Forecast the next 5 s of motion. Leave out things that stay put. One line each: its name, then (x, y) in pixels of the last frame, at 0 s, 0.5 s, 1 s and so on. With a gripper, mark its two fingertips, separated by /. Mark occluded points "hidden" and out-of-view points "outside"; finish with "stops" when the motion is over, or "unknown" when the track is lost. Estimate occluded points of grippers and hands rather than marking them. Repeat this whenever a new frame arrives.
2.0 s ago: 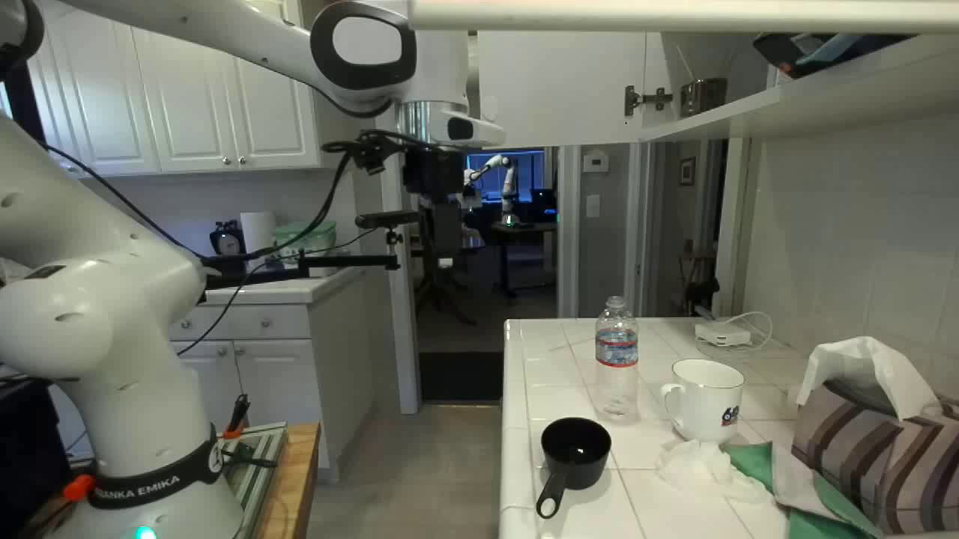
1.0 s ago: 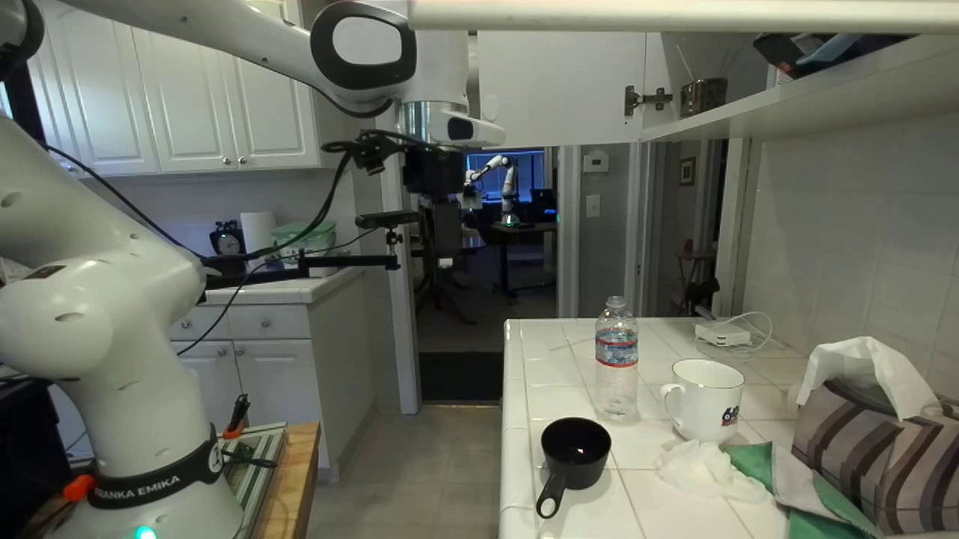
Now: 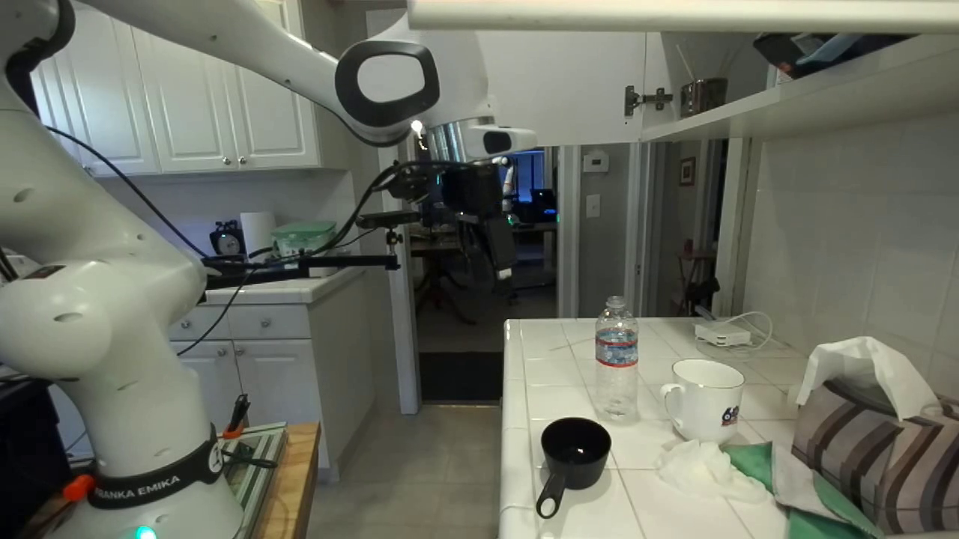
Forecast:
black measuring cup: (572, 460) (572, 460) (572, 460) (572, 460) (572, 459) (564, 456) (536, 454) (488, 383) (485, 335) (494, 333) (529, 305)
gripper: (506, 295)/(484, 283) (505, 313)/(484, 298) (568, 371)/(530, 347) (585, 468)/(544, 424) (600, 473)/(572, 438) (589, 473)/(584, 465) (564, 473)/(563, 472) (502, 384)/(502, 384) (499, 344)/(498, 343) (504, 340)/(504, 340) (557, 295)/(556, 295)

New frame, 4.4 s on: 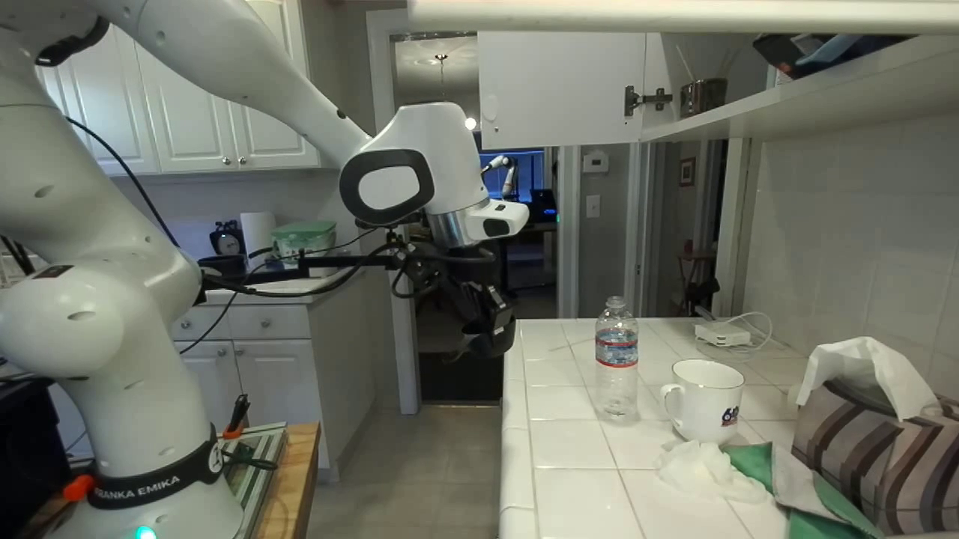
black measuring cup: (487, 338) (522, 310) (558, 282) (586, 269) (599, 283) (613, 298) (617, 314) (613, 325) stops
gripper: (499, 344)/(499, 344) (551, 301)/(550, 301) (583, 274)/(582, 274) (603, 265)/(602, 265) (622, 269)/(622, 269) (630, 302)/(629, 302) (630, 322)/(629, 321) (626, 330)/(625, 329) (643, 311)/(628, 303) (677, 294)/(646, 282) (689, 283)/(652, 278)

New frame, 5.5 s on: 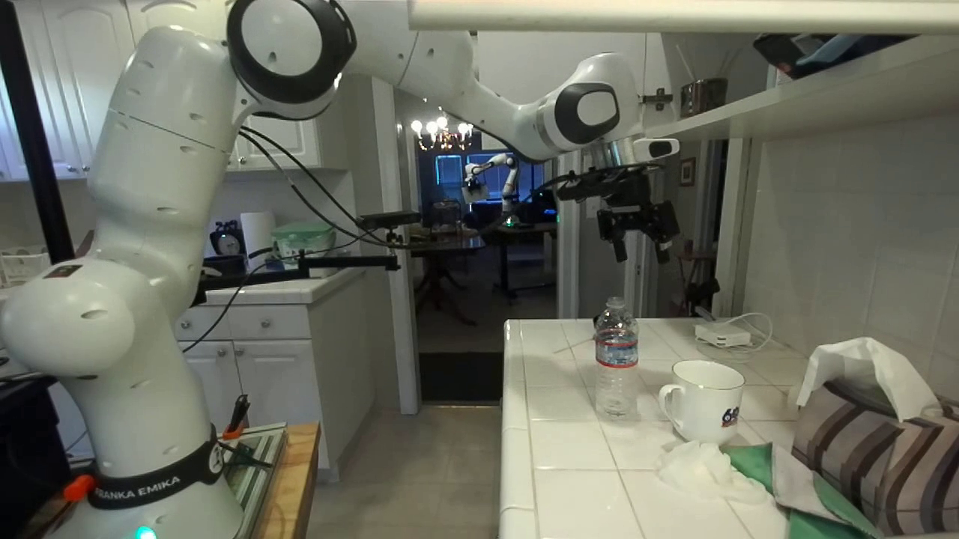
gripper: (664, 263)/(626, 261) (630, 250)/(591, 254) (598, 292)/(567, 280) (606, 279)/(575, 267) (618, 279)/(585, 269) (636, 291)/(601, 279) (634, 306)/(603, 293) (630, 318)/(606, 307) (634, 315)/(610, 306) (638, 311)/(611, 302) (628, 311)/(616, 307)

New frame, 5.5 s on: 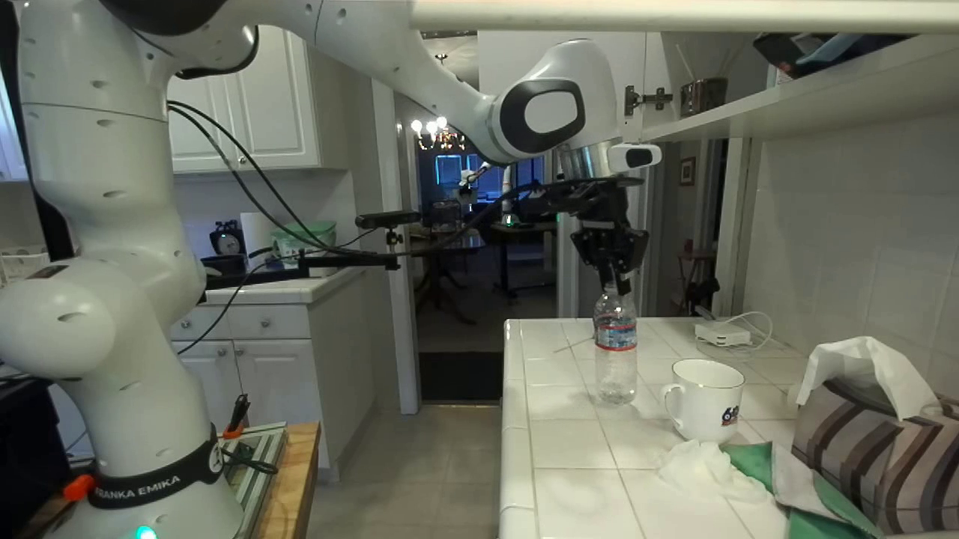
clear plastic water bottle: (616, 344) (592, 283) (563, 279) (563, 291) (572, 299) (582, 306) (580, 314) stops
gripper: (625, 294)/(611, 291) (597, 237)/(583, 237) (568, 242)/(555, 242) (566, 254)/(553, 255) (584, 258)/(570, 259) (589, 266)/(575, 267) (586, 274)/(572, 274) (592, 275)/(569, 275) (611, 263)/(571, 262) (660, 274)/(616, 265) (770, 340)/(717, 321)

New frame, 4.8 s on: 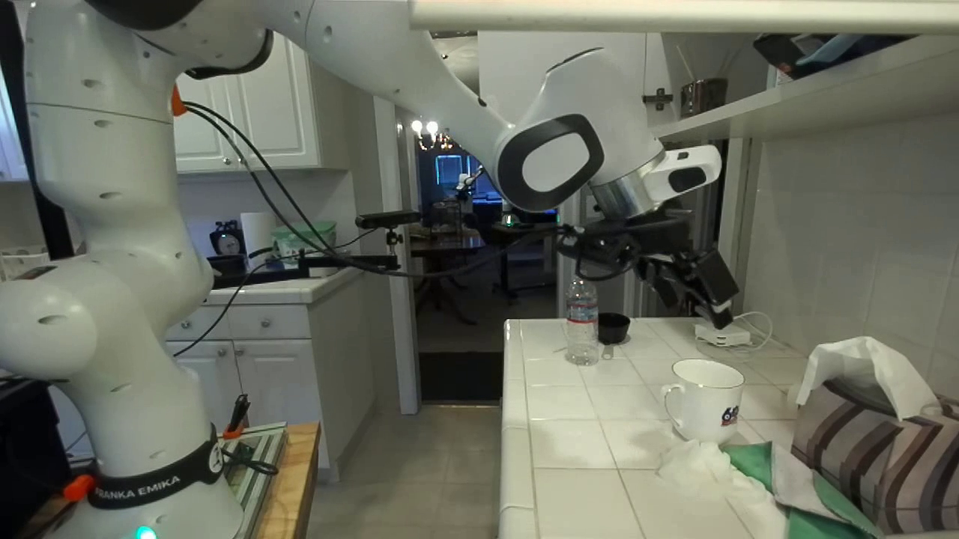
white tissue: (871, 373) (871, 373) (871, 373) (871, 373) (871, 375) (876, 375) (872, 368) (863, 367) (833, 339) (731, 310) (605, 320)
gripper: (719, 323)/(671, 305) (865, 366)/(799, 341) (917, 324)/(876, 315) (827, 336)/(805, 328) (832, 356)/(809, 336) (850, 391)/(832, 362) (851, 361)/(837, 345) (840, 346)/(839, 345) (818, 284)/(818, 284) (690, 256)/(690, 256) (587, 274)/(586, 274)

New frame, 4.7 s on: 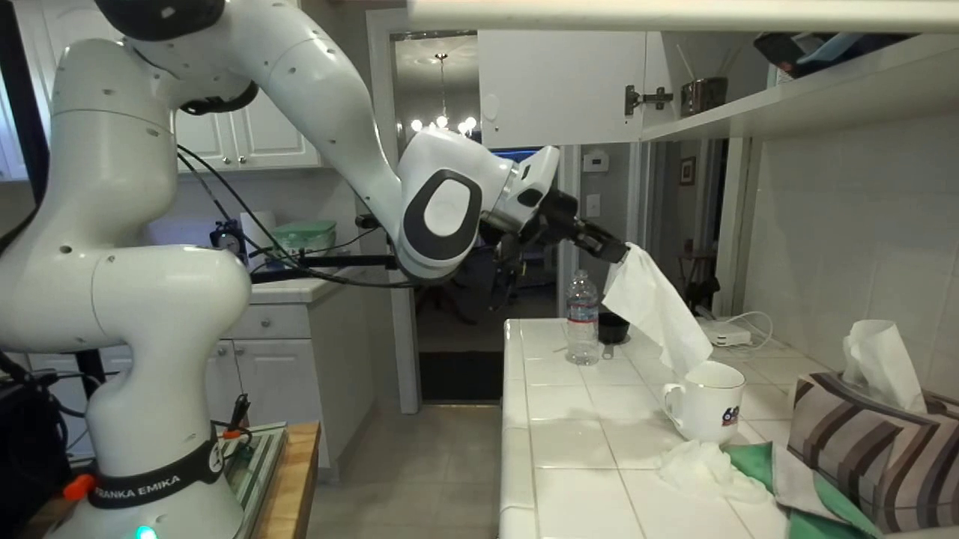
white tissue: (655, 310) (561, 328) (514, 379) (517, 421) (535, 411) (555, 398) (555, 405) (553, 411) stops
gripper: (641, 262)/(641, 261) (550, 286)/(549, 286) (511, 350)/(511, 350) (510, 408)/(510, 408) (566, 393)/(566, 393) (557, 369)/(557, 368) (568, 372)/(568, 372) (554, 391)/(556, 387) (553, 392)/(561, 367) (564, 383)/(554, 351) (570, 361)/(542, 343)

